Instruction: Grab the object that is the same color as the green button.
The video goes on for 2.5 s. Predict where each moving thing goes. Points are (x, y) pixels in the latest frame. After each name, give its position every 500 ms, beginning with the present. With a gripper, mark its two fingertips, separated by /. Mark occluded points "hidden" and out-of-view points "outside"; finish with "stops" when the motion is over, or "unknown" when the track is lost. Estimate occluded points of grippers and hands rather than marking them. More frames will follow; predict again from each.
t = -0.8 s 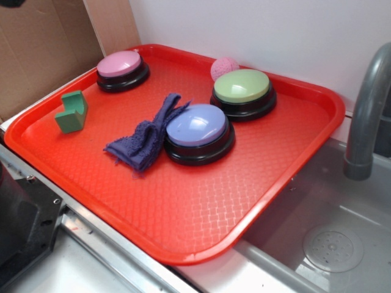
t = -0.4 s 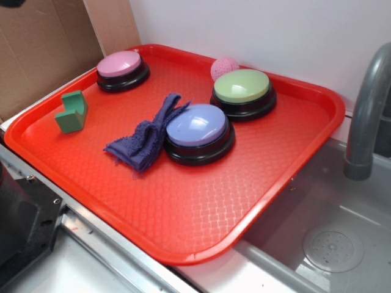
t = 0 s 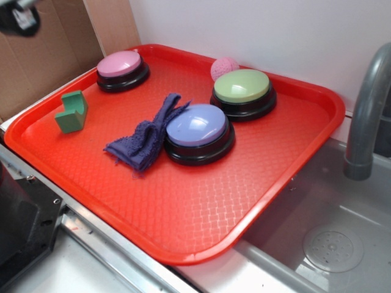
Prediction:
green arch block: (72, 112) (72, 112) (72, 112) (71, 112) (68, 111) (64, 94)
robot's right gripper: (1, 38)/(40, 41) (19, 91)/(63, 87) (37, 120)/(79, 114) (49, 128)/(90, 121) (58, 130)/(88, 125) (63, 92)/(92, 92)

